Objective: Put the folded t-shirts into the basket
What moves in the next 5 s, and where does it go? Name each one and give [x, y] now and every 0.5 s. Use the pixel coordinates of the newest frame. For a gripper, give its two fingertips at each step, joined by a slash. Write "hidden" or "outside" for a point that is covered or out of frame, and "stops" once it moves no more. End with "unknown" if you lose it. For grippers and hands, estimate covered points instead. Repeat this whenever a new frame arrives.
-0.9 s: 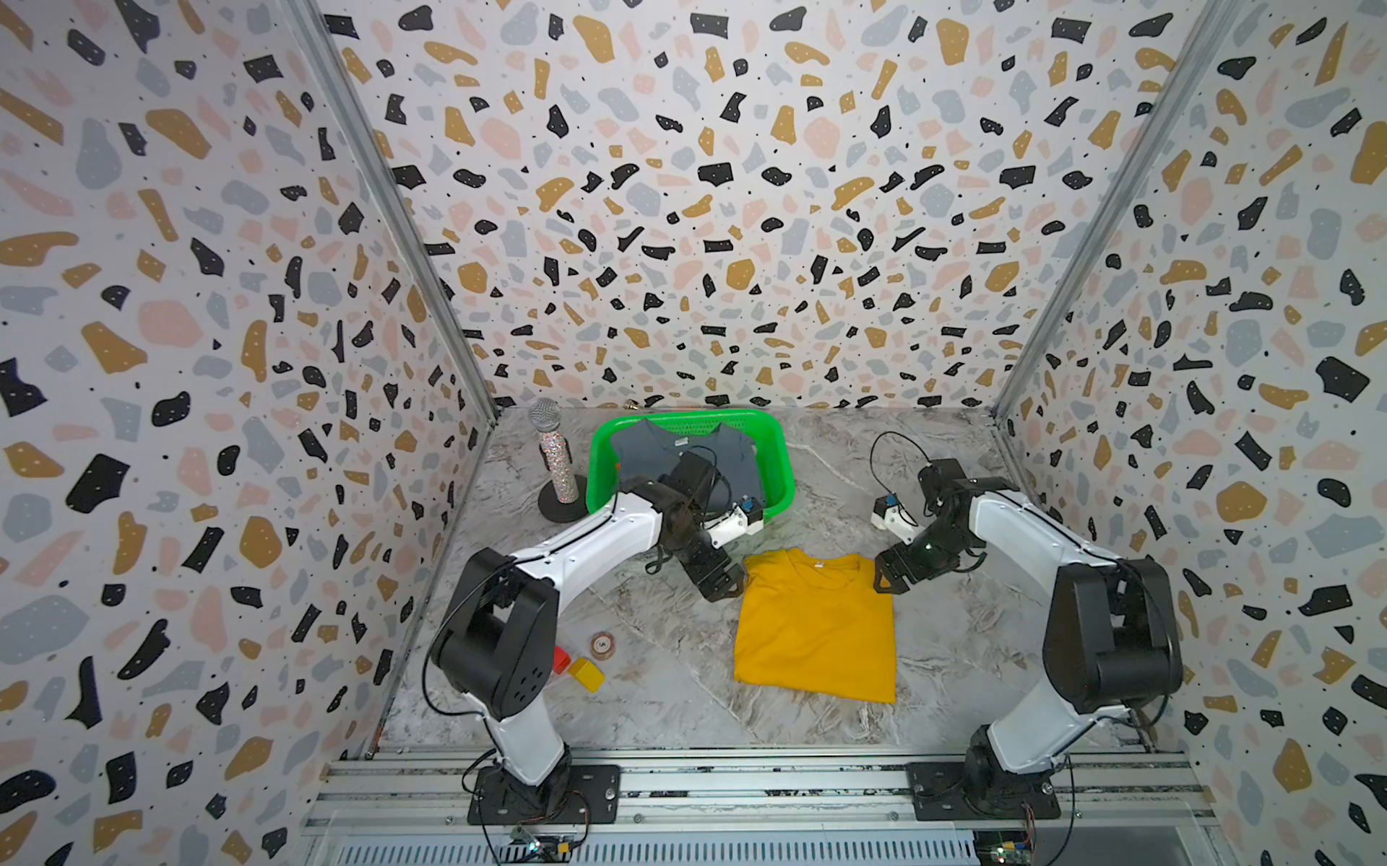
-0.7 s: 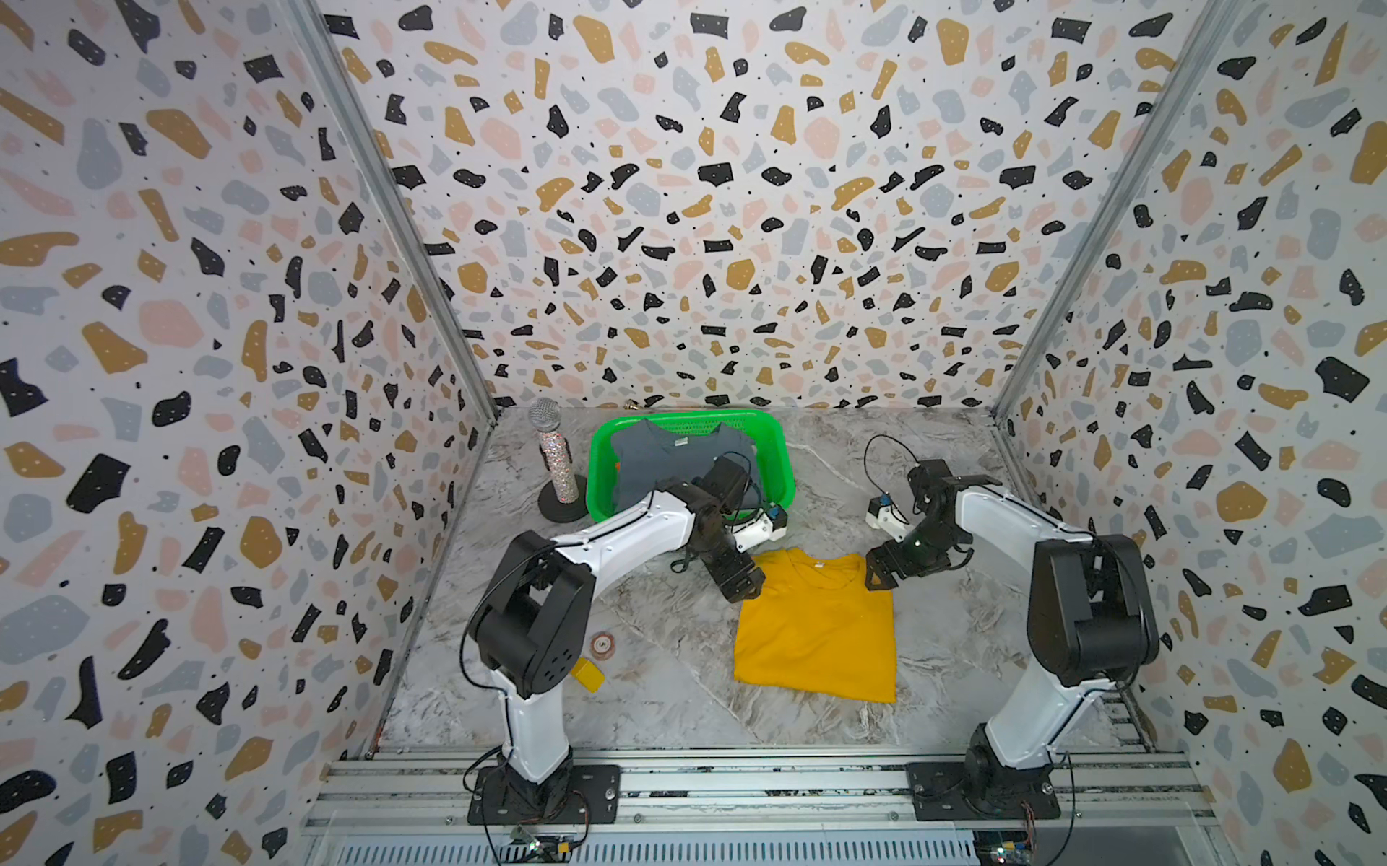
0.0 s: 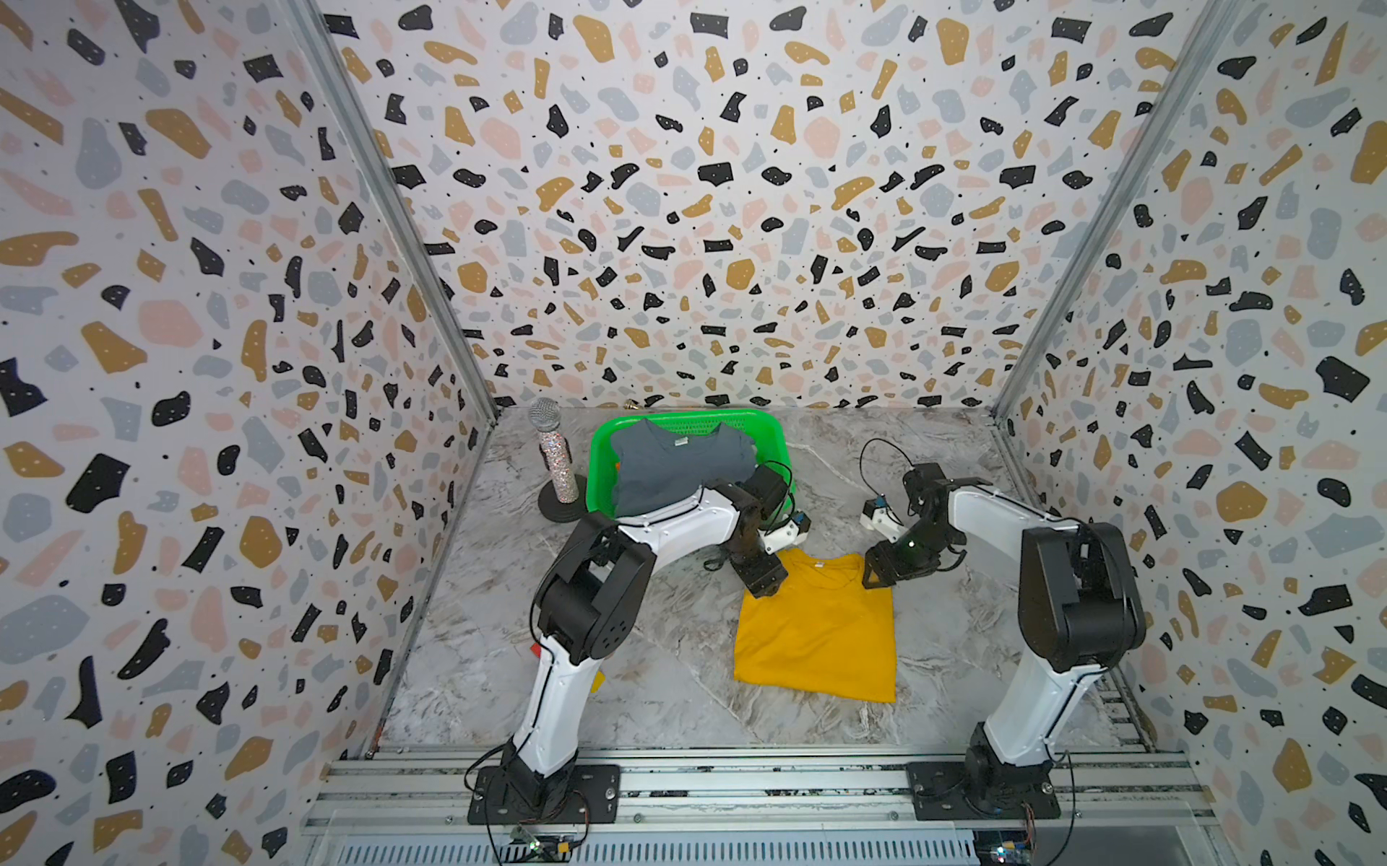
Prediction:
folded yellow t-shirt: [815, 626] [815, 626] [815, 624] [796, 571] [760, 517] [715, 481] [696, 478] [696, 468] stops
robot's left gripper: [752, 565]/[774, 593] [759, 578]/[770, 594] [766, 587]/[768, 589] [751, 541]/[753, 543] [694, 498]/[697, 500] [641, 464]/[644, 467] [636, 450]/[638, 452] [636, 443]/[638, 445] [636, 444]/[638, 446] [637, 439]/[639, 442] [618, 432]/[635, 446]
robot's right gripper: [864, 586]/[890, 579] [861, 588]/[876, 585] [859, 583]/[861, 582] [858, 539]/[860, 538] [826, 476]/[828, 473] [772, 447]/[774, 445] [749, 436]/[751, 434] [741, 428]/[744, 426] [738, 436]/[740, 434] [738, 439]/[741, 437] [741, 439]/[757, 424]

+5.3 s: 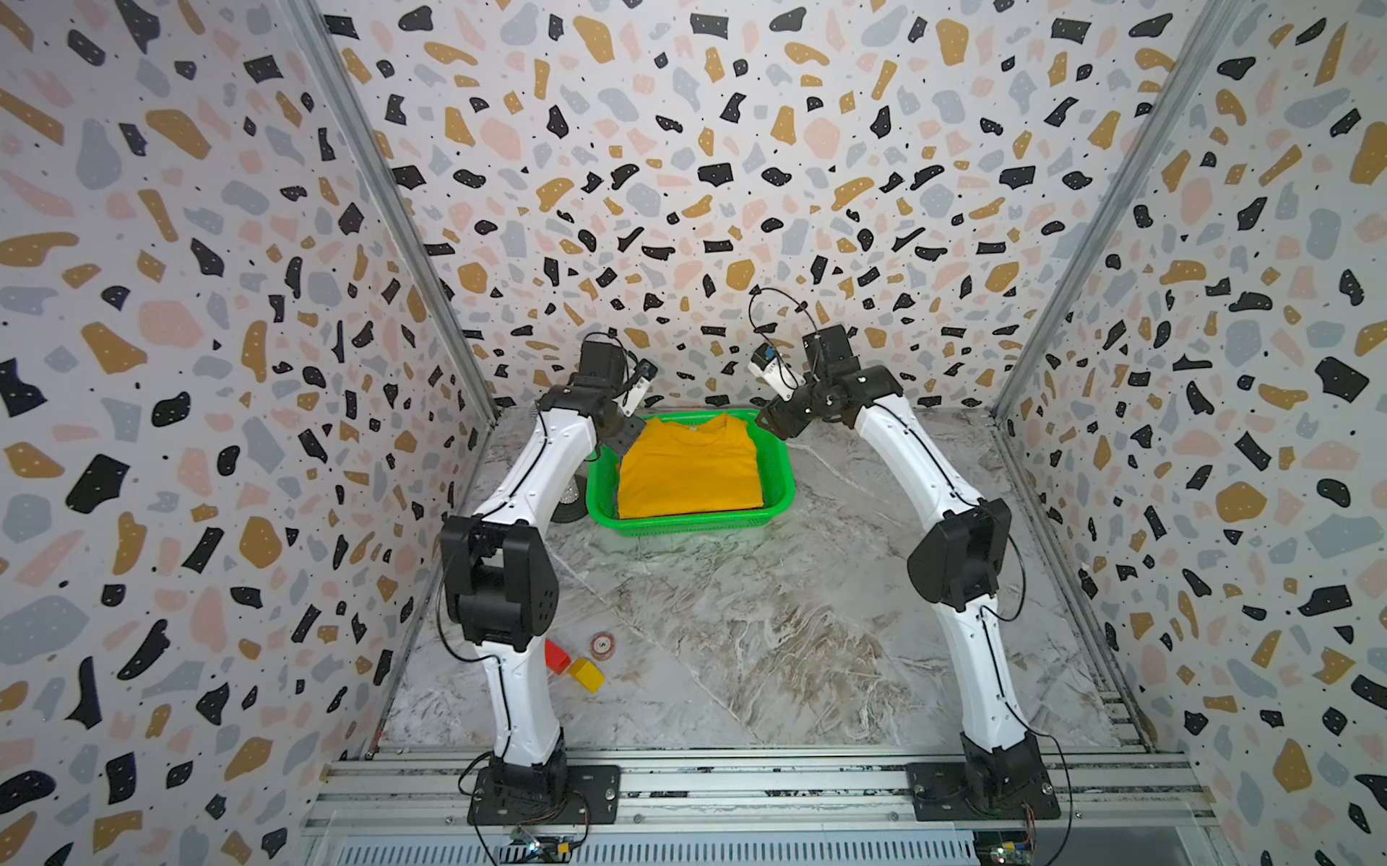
robot's left gripper: [604, 415]/[632, 434] [630, 475]/[655, 492] [625, 482]/[651, 499] [595, 444]/[634, 470] [551, 467]/[609, 499] [536, 521]/[596, 540] [546, 532]/[603, 541] [565, 538]/[619, 546] stops
robot's right gripper: [754, 423]/[773, 403] [742, 480]/[756, 468] [744, 500]/[757, 489] [773, 466]/[791, 444] [836, 491]/[862, 459] [903, 537]/[952, 502] [908, 540]/[962, 523] [896, 554]/[949, 540] [911, 542]/[966, 537] stops

